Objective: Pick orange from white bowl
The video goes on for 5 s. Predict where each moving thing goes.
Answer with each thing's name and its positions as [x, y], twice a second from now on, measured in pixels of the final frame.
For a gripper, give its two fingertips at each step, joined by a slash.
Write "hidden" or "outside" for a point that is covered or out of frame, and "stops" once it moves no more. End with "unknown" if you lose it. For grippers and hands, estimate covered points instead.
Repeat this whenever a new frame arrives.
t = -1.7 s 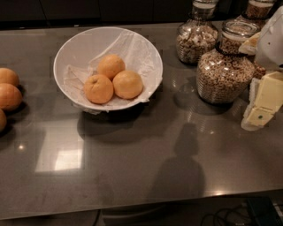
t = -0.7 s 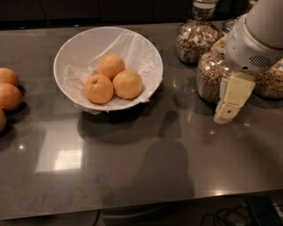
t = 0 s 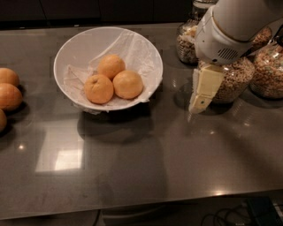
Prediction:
robot gripper: [193, 111]/[183, 38] [192, 111]/[182, 38] [182, 107]/[174, 36] [167, 100]/[162, 34] [152, 94]/[150, 32] [139, 95]/[138, 36] [132, 96]/[132, 42] [128, 96]/[129, 50] [127, 96]/[128, 57] [125, 98]/[127, 62] [125, 102]/[127, 66]

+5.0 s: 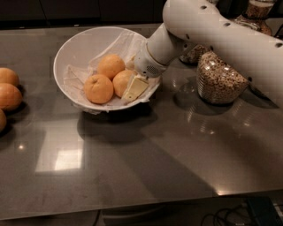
smooth orange: [111, 67] [111, 67] [111, 67] [111, 67] [111, 67] [111, 68] [113, 69] [114, 71] stops

